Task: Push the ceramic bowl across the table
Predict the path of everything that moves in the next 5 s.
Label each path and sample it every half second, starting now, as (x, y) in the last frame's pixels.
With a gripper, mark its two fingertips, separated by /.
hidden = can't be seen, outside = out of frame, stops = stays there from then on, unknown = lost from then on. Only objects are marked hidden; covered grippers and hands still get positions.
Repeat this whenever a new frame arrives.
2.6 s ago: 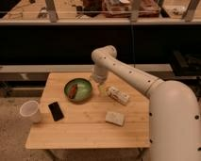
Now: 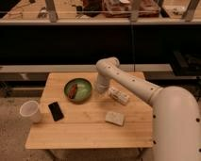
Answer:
green ceramic bowl: (78, 90) (78, 90) (78, 90) (78, 90) (78, 90) (79, 90) (81, 91) (83, 92) (85, 92) (87, 93) (90, 94)
red-brown wrapped snack bar: (73, 91) (73, 91) (73, 91) (73, 91) (73, 91) (73, 91) (76, 92) (78, 93) (80, 93) (83, 94) (85, 95)
robot's right gripper: (97, 100)/(94, 96) (97, 99)/(94, 96) (96, 85)/(93, 81) (92, 81)/(89, 77) (85, 86)/(81, 82) (83, 88)/(80, 86) (84, 94)/(81, 92) (90, 94)/(86, 91) (96, 94)/(92, 91) (101, 95)/(97, 92) (105, 99)/(101, 96)

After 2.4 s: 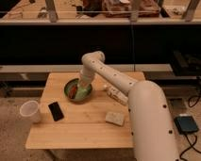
green ceramic bowl: (78, 90) (80, 91) (83, 92) (85, 92) (87, 93) (89, 94) (91, 94) (94, 95) (96, 95) (98, 96) (100, 97)
red-brown wrapped snack bar: (73, 91) (75, 92) (78, 93) (80, 93) (82, 94) (85, 95) (87, 95) (89, 96) (92, 97) (94, 97) (96, 98)
robot's right gripper: (83, 88)/(79, 85) (85, 93)/(81, 91) (88, 94)/(84, 91) (94, 94)/(90, 91) (100, 94)/(96, 92) (104, 98)/(101, 95) (108, 99)/(104, 96) (108, 100)/(104, 97) (108, 101)/(104, 98) (109, 103)/(105, 100) (109, 103)/(106, 100)

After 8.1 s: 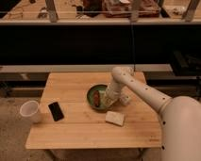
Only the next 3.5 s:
green ceramic bowl: (101, 97) (108, 103) (115, 108) (124, 113) (129, 115) (128, 115) (129, 115) (131, 115)
red-brown wrapped snack bar: (97, 99) (104, 104) (109, 110) (119, 114) (125, 117) (123, 119) stops
small white plastic bottle: (119, 95) (123, 92) (122, 92) (122, 92) (122, 92) (121, 92) stops
off-white rectangular sponge: (115, 118) (119, 123) (126, 130) (133, 137) (134, 139) (133, 140) stops
robot's right gripper: (106, 106)/(103, 103) (114, 113)/(110, 109) (123, 119)/(119, 116) (133, 127)/(128, 123) (134, 128)/(127, 123) (131, 128)/(126, 123) (129, 128)/(124, 123) (128, 128)/(123, 123)

